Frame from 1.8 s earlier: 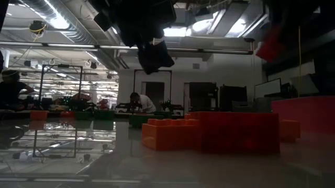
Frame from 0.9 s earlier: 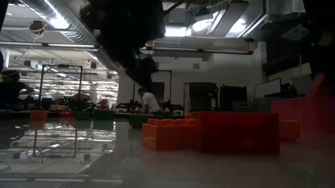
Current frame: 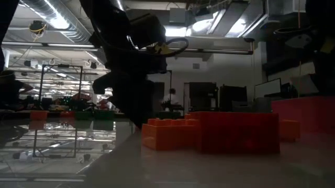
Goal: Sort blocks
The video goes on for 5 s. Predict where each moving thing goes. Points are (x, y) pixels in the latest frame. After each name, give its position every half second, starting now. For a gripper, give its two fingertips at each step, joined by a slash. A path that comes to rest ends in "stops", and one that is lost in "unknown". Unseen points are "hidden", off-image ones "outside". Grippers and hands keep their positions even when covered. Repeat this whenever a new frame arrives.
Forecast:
green block: (146, 121) (156, 120) (170, 98) (194, 48) (208, 14) (214, 11) (224, 17) hidden hidden hidden hidden
green block: (163, 116) (172, 116) stops
robot's left gripper: (151, 124)/(142, 128) (147, 125)/(144, 126) (158, 106)/(156, 103) (192, 51)/(188, 45) (210, 18)/(207, 10) (213, 14)/(209, 4) (203, 45)/(196, 30) (196, 57)/(187, 45) (186, 82)/(183, 80) (175, 110)/(174, 111) (172, 119)/(172, 120)
robot's right gripper: outside/(326, 79) outside/(317, 89) (268, 52)/(263, 51) (226, 7)/(224, 24) outside/(215, 10) outside/(212, 2) (276, 21)/(272, 31) outside outside outside outside

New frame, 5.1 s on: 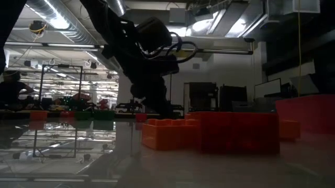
green block: (172, 116) (198, 64) (202, 50) (206, 36) (209, 20) (210, 3) (210, 3) (210, 2) (209, 2) hidden hidden
robot's left gripper: (172, 119)/(172, 120) (200, 67)/(200, 60) (210, 32)/(208, 21) (209, 32)/(207, 22) (213, 9)/outside outside outside outside outside outside outside
robot's right gripper: outside outside/(274, 5) (234, 18)/(230, 22) (223, 19)/(211, 28) outside/(196, 6) outside/(195, 4) outside/(197, 3) outside/(195, 6) outside outside outside

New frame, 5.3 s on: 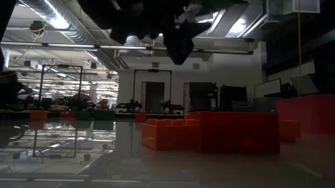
green block: (215, 3) (272, 31) hidden hidden hidden hidden hidden hidden hidden hidden hidden
orange block: (173, 134) (173, 134) (173, 134) (173, 134) (173, 134) (173, 134) (173, 134) (173, 134) (174, 134) (181, 108) (199, 10)
robot's left gripper: (207, 24)/outside (198, 44)/(184, 16) (205, 49)/(192, 27) (196, 84)/(193, 79) (185, 94)/(196, 84) (180, 98)/(195, 84) (166, 89)/(172, 65) (162, 111)/(167, 102) (168, 138)/(175, 139) (170, 114)/(172, 114) (188, 4)/outside
robot's right gripper: outside outside outside outside outside outside outside outside outside (325, 11)/(294, 27) outside

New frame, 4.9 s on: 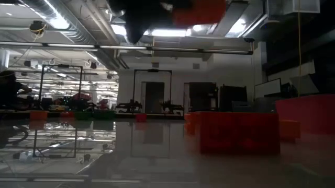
orange block: (199, 10) hidden hidden hidden (207, 3) (224, 36) (242, 69) (245, 78) hidden hidden hidden
robot's left gripper: (186, 23)/(189, 8) outside outside outside (181, 24)/(180, 4) (93, 85)/(78, 73) (3, 87)/outside outside outside outside outside
robot's right gripper: outside outside outside outside outside (240, 56)/(238, 53) (248, 75)/(249, 73) (248, 80)/(250, 79) (246, 80)/(252, 78) (246, 80)/(252, 78) (241, 79)/(248, 80)

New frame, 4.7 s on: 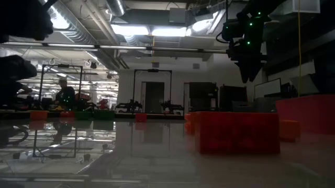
orange block: hidden hidden (62, 96) (167, 10) hidden hidden hidden (212, 24) (230, 53) (249, 81) hidden
robot's left gripper: outside outside (73, 106)/(61, 99) (175, 21)/(170, 1) outside outside (197, 1)/outside (180, 69)/(178, 58) (136, 113)/(139, 108) (116, 116)/(119, 114) (87, 102)/(92, 107)
robot's right gripper: (245, 80)/(251, 79) (230, 75)/(236, 78) (197, 37)/(194, 45) outside outside outside outside (204, 33)/(199, 31) (231, 75)/(228, 72) (246, 86)/(246, 84) (249, 89)/(252, 88)

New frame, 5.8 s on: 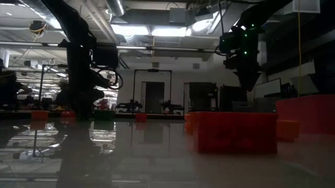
green block: (83, 115) (100, 97) (117, 79) hidden hidden hidden hidden hidden hidden hidden hidden
robot's left gripper: (80, 115)/(86, 119) (84, 117)/(87, 119) (116, 85)/(118, 79) outside outside outside outside (136, 29)/(124, 2) (139, 57)/(132, 36) (153, 66)/(146, 45) (167, 75)/(157, 61)
robot's right gripper: (244, 89)/(249, 89) (209, 75)/(211, 80) (180, 37)/(175, 40) outside outside outside outside (191, 19)/(185, 25) outside outside outside

